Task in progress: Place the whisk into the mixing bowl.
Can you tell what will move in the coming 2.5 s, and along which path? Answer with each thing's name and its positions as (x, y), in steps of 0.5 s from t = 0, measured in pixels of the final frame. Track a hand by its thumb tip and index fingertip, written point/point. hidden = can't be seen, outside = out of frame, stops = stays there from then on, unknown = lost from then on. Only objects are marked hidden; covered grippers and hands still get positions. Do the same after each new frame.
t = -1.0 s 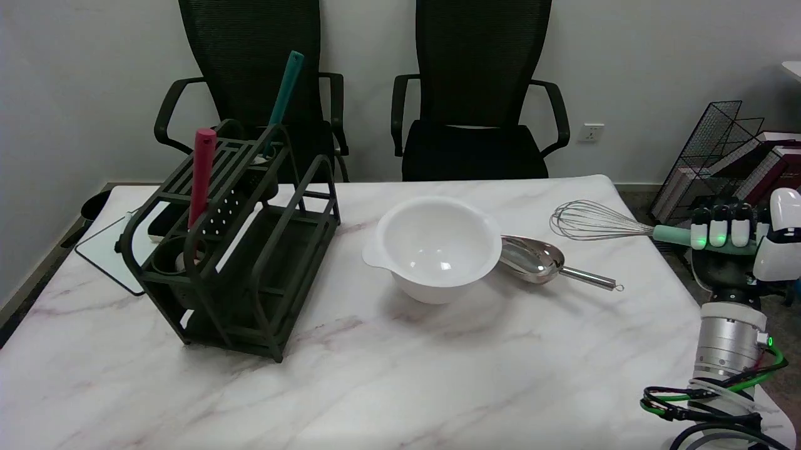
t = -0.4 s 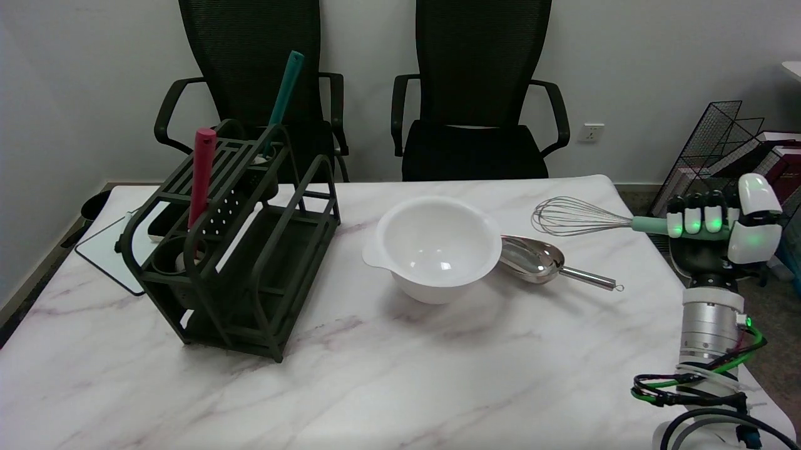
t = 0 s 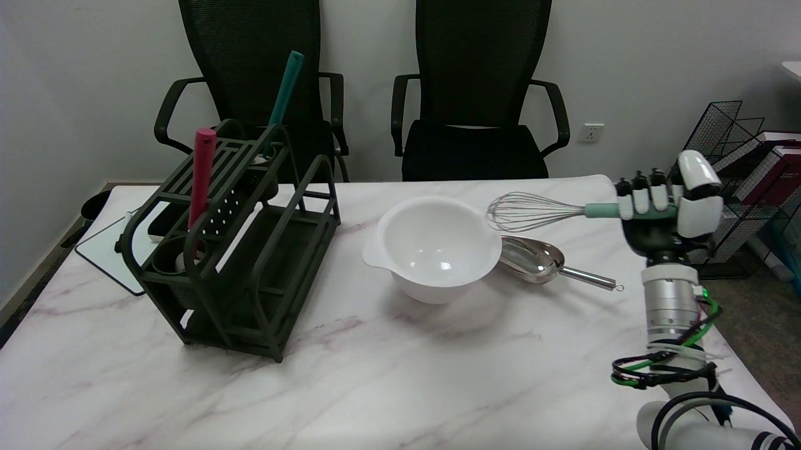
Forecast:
wire whisk with mint green handle: (583, 211) (504, 207) (492, 201) (478, 202) (486, 207) (483, 222)
right robot hand: (688, 155)/(661, 205) (597, 127)/(584, 183) (561, 112)/(558, 165) (526, 115)/(533, 161) (526, 125)/(534, 169) (522, 130)/(524, 172)

